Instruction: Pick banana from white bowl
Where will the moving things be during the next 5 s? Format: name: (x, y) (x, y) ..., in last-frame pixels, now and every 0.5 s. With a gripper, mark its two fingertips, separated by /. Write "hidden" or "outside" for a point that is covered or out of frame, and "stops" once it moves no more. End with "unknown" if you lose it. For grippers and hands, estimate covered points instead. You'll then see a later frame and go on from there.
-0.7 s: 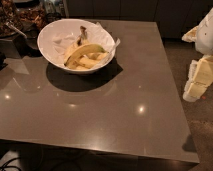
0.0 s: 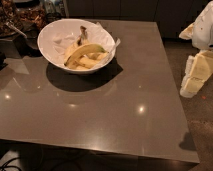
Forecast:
white gripper with cream fingers: (186, 96)/(180, 36) (175, 86)/(168, 31) (163, 76)/(156, 26) (151, 69)/(145, 19) (130, 56)/(122, 7) (118, 52)/(109, 6) (106, 47)/(95, 4) (93, 44)/(83, 6) (86, 45)/(78, 17) (83, 48)/(78, 27) (83, 50)/(79, 34)

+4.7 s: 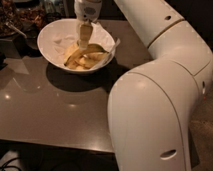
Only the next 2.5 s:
yellow banana with green stem: (84, 52) (84, 52) (84, 52) (85, 51) (92, 47) (97, 43)
white gripper with cream fingers: (83, 49)/(78, 31) (83, 51)/(79, 36) (84, 54)/(80, 41) (85, 54)/(82, 44) (91, 49)/(89, 40) (97, 45)/(94, 37)

